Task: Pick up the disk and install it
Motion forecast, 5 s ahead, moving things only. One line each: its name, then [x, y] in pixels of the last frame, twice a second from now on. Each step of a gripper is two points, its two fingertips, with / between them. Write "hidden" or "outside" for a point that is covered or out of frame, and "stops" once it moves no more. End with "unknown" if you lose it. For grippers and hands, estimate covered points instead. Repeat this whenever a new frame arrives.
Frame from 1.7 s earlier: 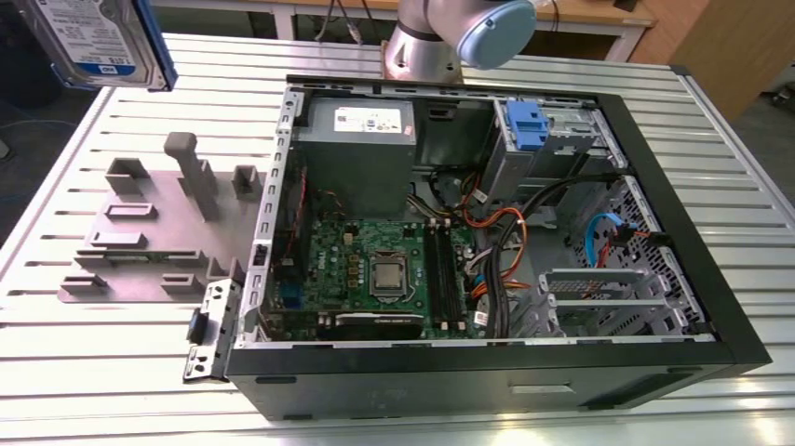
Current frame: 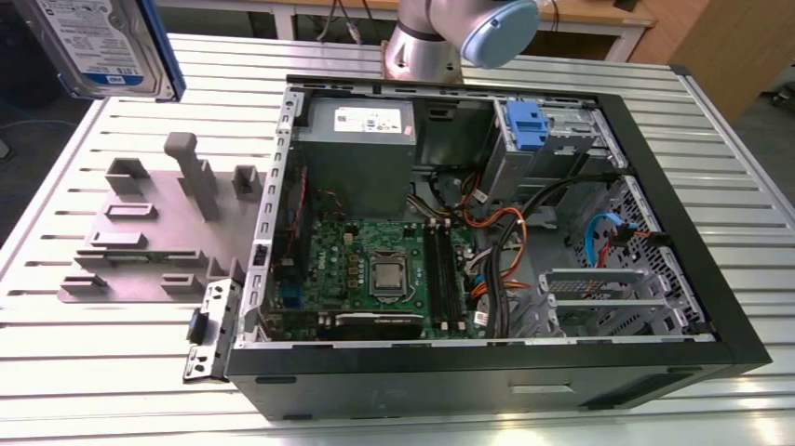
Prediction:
hard disk in blue caddy: [93, 19] [92, 22] [95, 24] [100, 26] [107, 29] [115, 31] [123, 33] [128, 35] [134, 38] [140, 40] [144, 42]
gripper: outside outside outside/[27, 2] outside/[36, 3] outside/[47, 4] outside/[57, 6] outside/[64, 9] outside/[69, 11] outside/[74, 14] [94, 0]/[80, 17] [100, 2]/[87, 19]

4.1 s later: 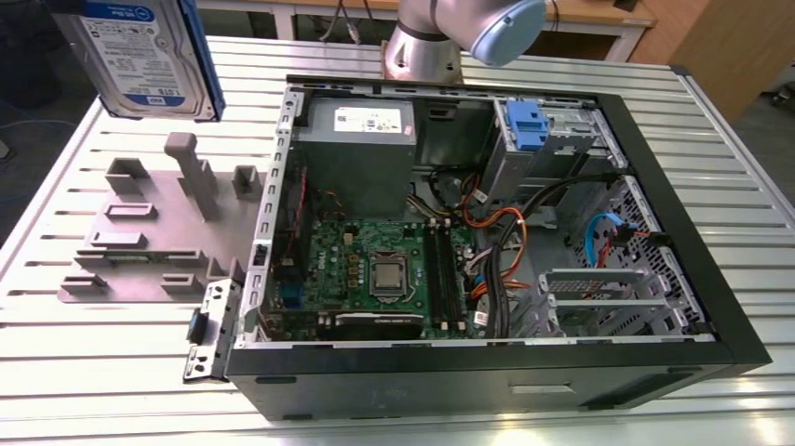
hard disk in blue caddy: [135, 38] [141, 41] [145, 42] [151, 43] [156, 41] [159, 40] [163, 40] [170, 41] [175, 43] [181, 44] [186, 45]
gripper: outside/[75, 15] [95, 1]/[81, 17] [102, 2]/[88, 19] [108, 3]/[94, 20] outside/[98, 17] outside/[100, 15] outside/[103, 15] outside/[113, 16] [133, 0]/[120, 17] [135, 3]/[122, 20] [137, 5]/[125, 22]

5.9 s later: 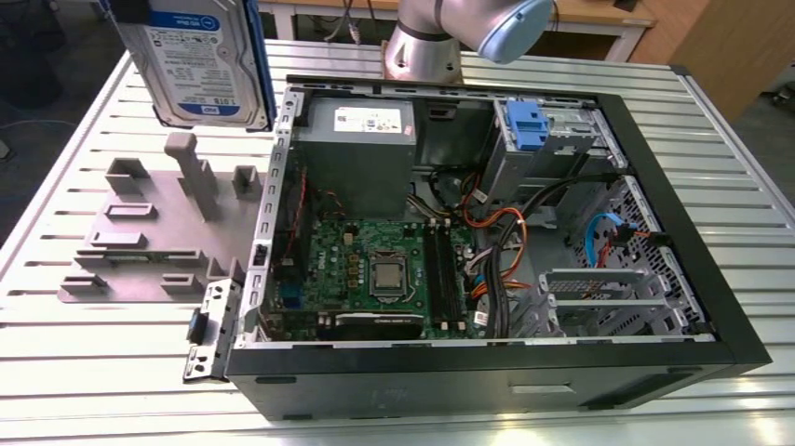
hard disk in blue caddy: [196, 47] [205, 48] [214, 48] [224, 49] [235, 50] [243, 50] [250, 50] [258, 50] [266, 51] [274, 51] [282, 52]
gripper: [153, 6]/[141, 24] [162, 7]/[151, 24] [173, 8]/[162, 25] [182, 8]/[171, 25] [190, 9]/[180, 26] [199, 9]/[189, 26] [207, 10]/[198, 27] [216, 10]/[207, 27] [224, 11]/[216, 28] [232, 11]/[224, 28] [240, 12]/[233, 29]

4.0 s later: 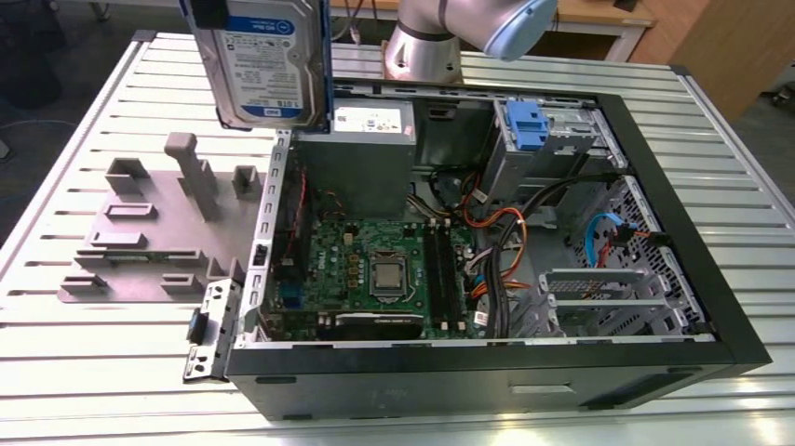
hard disk in blue caddy: [266, 51] [274, 51] [282, 52] [287, 53] [292, 54] [297, 55] [299, 55] [301, 56] [303, 57] [307, 58] [312, 59]
gripper: [224, 11]/[216, 28] [232, 11]/[224, 28] [240, 12]/[233, 29] [246, 12]/[239, 29] [251, 13]/[245, 30] [256, 15]/[249, 32] [259, 17]/[252, 34] [261, 18]/[255, 35] [262, 18]/[255, 35] [262, 18]/[256, 35] [268, 19]/[262, 36]

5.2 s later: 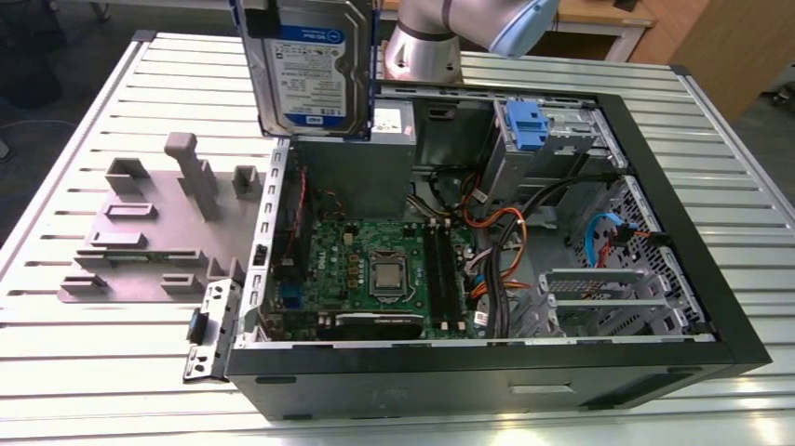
hard disk in blue caddy: [314, 59] [320, 62] [322, 67] [323, 73] [334, 74] [345, 75] [357, 77] [368, 78] [381, 79] [393, 80] [405, 81]
gripper: [272, 19]/[266, 37] [280, 21]/[274, 38] [279, 28]/[274, 46] [282, 35]/[276, 53] [290, 37]/[284, 55] [300, 38]/[296, 56] [314, 39]/[310, 58] [329, 41]/[326, 59] [342, 42]/[340, 61] [354, 43]/[352, 62] [366, 44]/[364, 63]

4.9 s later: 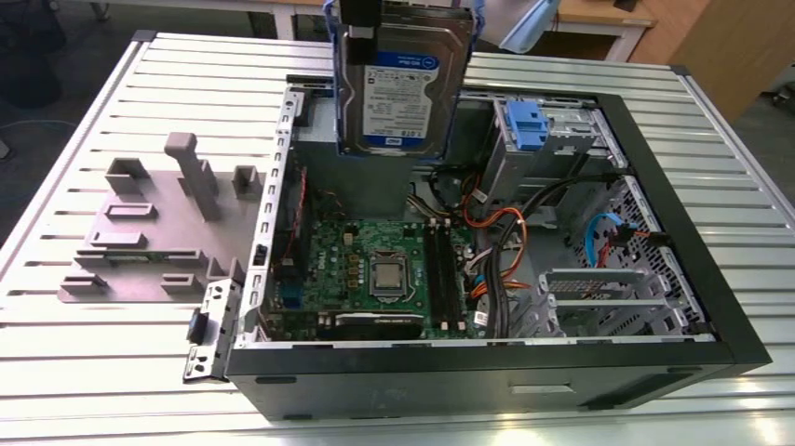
hard disk in blue caddy: [402, 81] [414, 81] [425, 82] [435, 83] [445, 84] [456, 86] [466, 87] [468, 88] [471, 88] stops
gripper: [363, 44]/[362, 63] [375, 45]/[374, 64] [387, 46]/[387, 64] [399, 47]/[400, 65] [411, 48]/[412, 66] [423, 49]/[425, 67] [428, 50]/[430, 68] [431, 50]/[432, 68] [431, 51]/[433, 70] stops

